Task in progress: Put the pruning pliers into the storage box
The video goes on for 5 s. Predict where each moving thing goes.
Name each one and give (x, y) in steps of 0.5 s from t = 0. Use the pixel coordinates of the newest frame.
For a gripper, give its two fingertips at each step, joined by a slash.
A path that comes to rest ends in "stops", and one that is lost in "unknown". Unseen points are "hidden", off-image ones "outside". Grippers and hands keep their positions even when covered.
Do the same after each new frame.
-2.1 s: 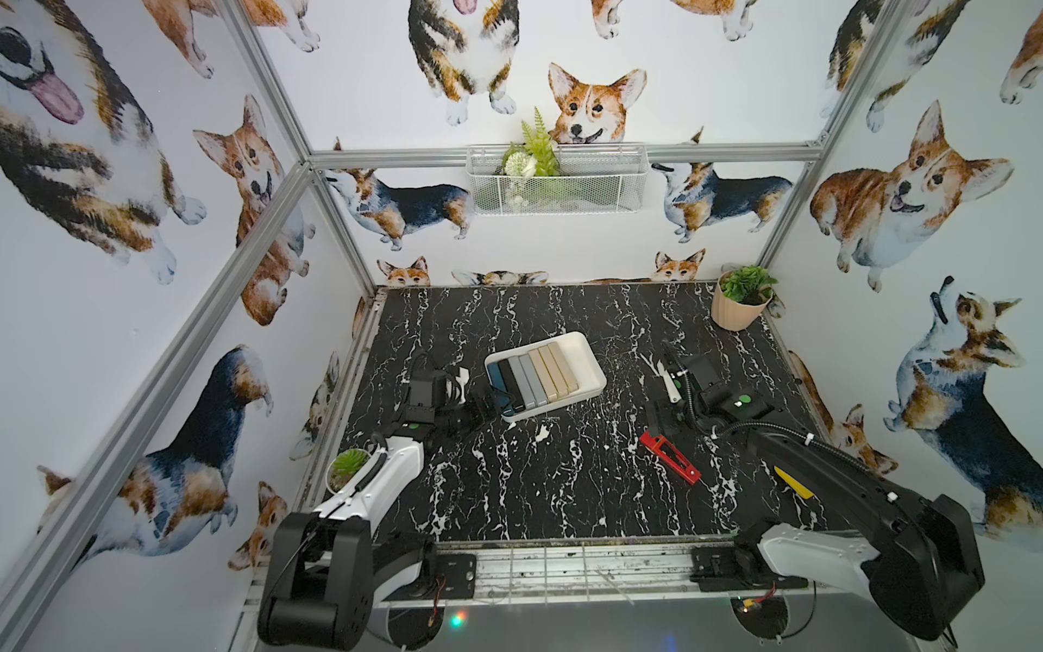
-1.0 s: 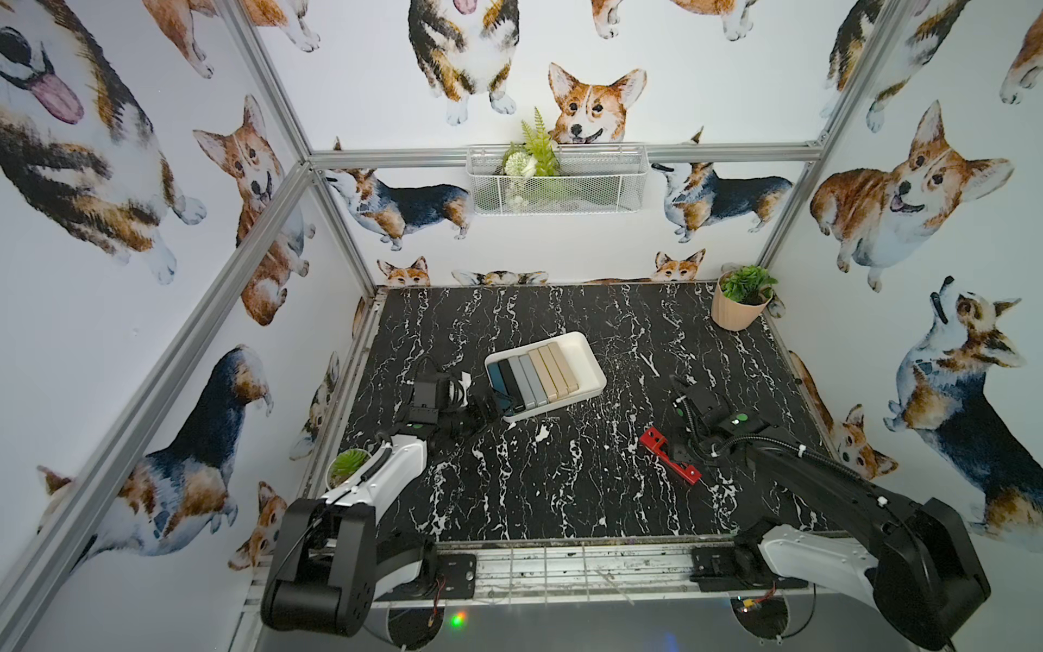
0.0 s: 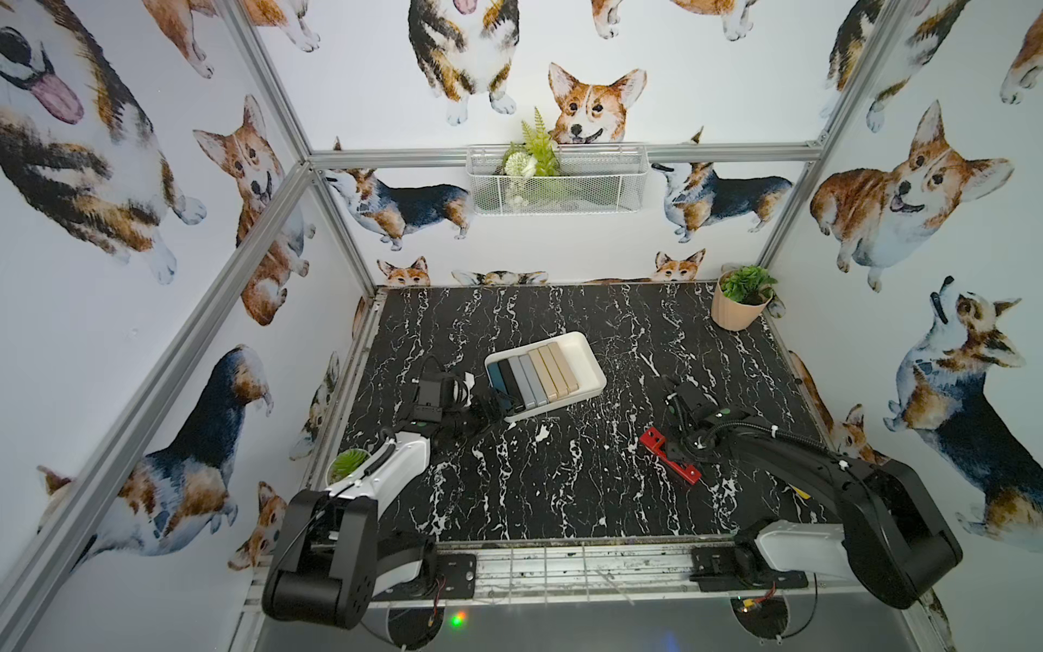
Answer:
red pruning pliers: (670, 456) (669, 456) (667, 454) (664, 446) (657, 426) (647, 409) (635, 392) (619, 374) (604, 359) (590, 354) (581, 355)
left gripper: (504, 417)/(495, 399) (505, 417)/(497, 399) (506, 417)/(497, 399) (507, 417)/(497, 399) (507, 414)/(497, 397) (507, 409)/(497, 392) (507, 404)/(497, 387) (505, 399)/(496, 383) (504, 393)/(495, 379) stops
right gripper: (673, 460)/(665, 443) (671, 459)/(664, 443) (667, 457)/(663, 443) (662, 451)/(661, 440) (656, 432)/(655, 421) (649, 416)/(646, 404) (637, 397)/(633, 385) (622, 379)/(618, 368) (608, 364)/(603, 353) (594, 359)/(589, 348) (585, 360)/(580, 349)

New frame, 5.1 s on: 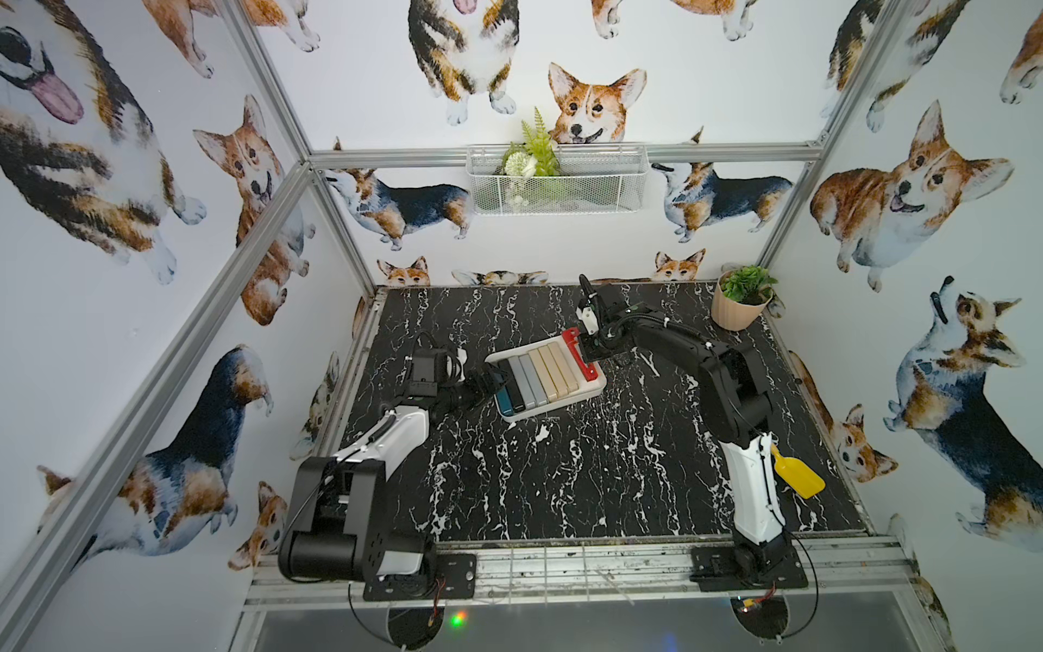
left gripper: (502, 386)/(495, 373) (502, 386)/(494, 373) (502, 386)/(494, 373) (502, 386)/(494, 373) (501, 386)/(494, 374) (501, 386)/(494, 375) (500, 384)/(493, 373) (499, 381)/(492, 369) (491, 374)/(485, 361) (472, 381)/(465, 367) (464, 393)/(439, 384)
right gripper: (583, 360)/(579, 349) (582, 362)/(577, 350) (582, 364)/(577, 353) (582, 366)/(577, 355) (582, 368)/(576, 355) (583, 371)/(576, 354) (584, 368)/(576, 351) (586, 362)/(578, 344) (588, 356)/(580, 338) (635, 384)/(631, 367) (682, 413)/(683, 393)

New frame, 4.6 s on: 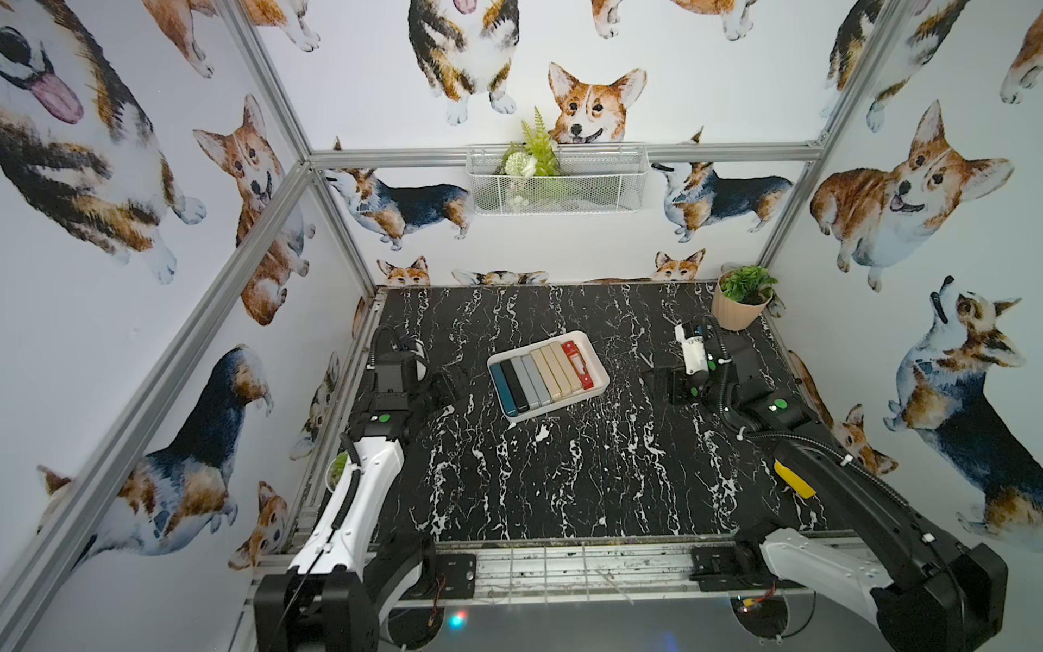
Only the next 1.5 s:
left gripper: (468, 383)/(461, 368) (463, 396)/(433, 388) (471, 398)/(417, 399) (471, 396)/(414, 399)
right gripper: (645, 390)/(642, 373) (691, 419)/(693, 398) (691, 419)/(706, 401) (696, 403)/(711, 388)

